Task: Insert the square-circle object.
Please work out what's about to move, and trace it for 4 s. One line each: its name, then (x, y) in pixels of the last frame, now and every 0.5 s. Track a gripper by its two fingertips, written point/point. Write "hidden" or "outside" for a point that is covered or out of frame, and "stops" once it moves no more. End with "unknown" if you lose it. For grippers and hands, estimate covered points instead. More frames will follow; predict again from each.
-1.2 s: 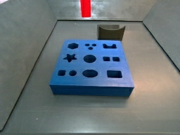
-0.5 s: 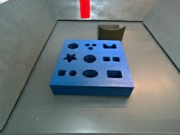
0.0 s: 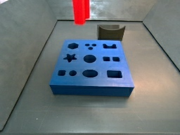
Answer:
red square-circle peg: (81, 6) (78, 21) (76, 32) (74, 43) (68, 55) (62, 61) (60, 66) (58, 74) (57, 78)
blue board with shaped holes: (92, 66) (92, 66) (92, 66) (92, 66) (91, 66) (89, 67) (88, 69) (87, 74) (86, 78)
white robot gripper: outside (85, 19)/(76, 17) (80, 31)/(75, 28) (76, 43)/(74, 39) (66, 57)/(68, 51) (59, 64)/(62, 57) (57, 70)/(60, 63) (55, 78)/(58, 71) (53, 83)/(57, 76)

